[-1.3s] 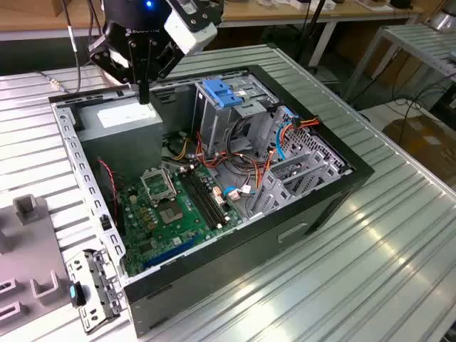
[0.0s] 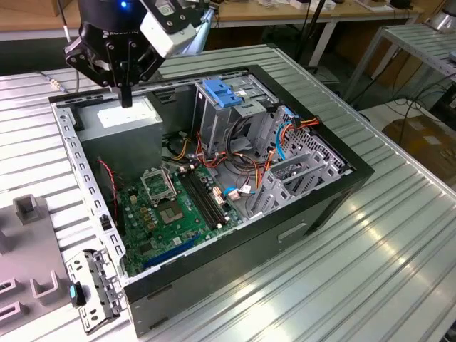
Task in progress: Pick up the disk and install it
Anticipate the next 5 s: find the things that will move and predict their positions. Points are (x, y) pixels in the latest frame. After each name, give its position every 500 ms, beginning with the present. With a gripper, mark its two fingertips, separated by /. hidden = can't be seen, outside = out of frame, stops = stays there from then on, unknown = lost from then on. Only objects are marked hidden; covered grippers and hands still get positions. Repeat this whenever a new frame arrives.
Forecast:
gripper: (128, 106)/(127, 106) (123, 107)/(123, 107) (118, 108)/(117, 108) (114, 109)/(114, 109) (111, 109)/(111, 110) (109, 110)/(109, 110) (106, 111)/(105, 111) (102, 112)/(102, 112) (99, 112)/(99, 112) (96, 113)/(95, 113) (92, 114)/(92, 114)

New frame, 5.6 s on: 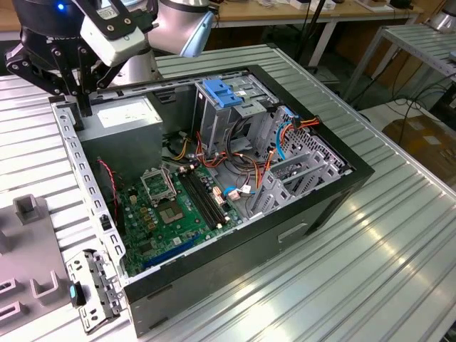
gripper: (89, 115)/(88, 115) (85, 116)/(85, 116) (81, 117)/(80, 117) (77, 117)/(77, 117) (73, 118)/(73, 119) (69, 119)/(68, 119) (65, 120)/(65, 120) (61, 121)/(60, 121) (58, 122)/(57, 122) (53, 123)/(53, 123) (50, 124)/(50, 124)

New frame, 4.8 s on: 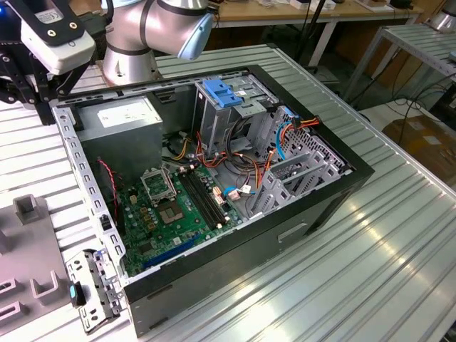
gripper: (52, 124)/(51, 124) (46, 125)/(46, 125) (39, 127)/(39, 127) (36, 127)/(35, 128) (31, 128)/(31, 129) (27, 129)/(27, 130) (20, 131)/(20, 131) (15, 132)/(15, 132) (10, 134)/(10, 134) (5, 135)/(4, 135) outside

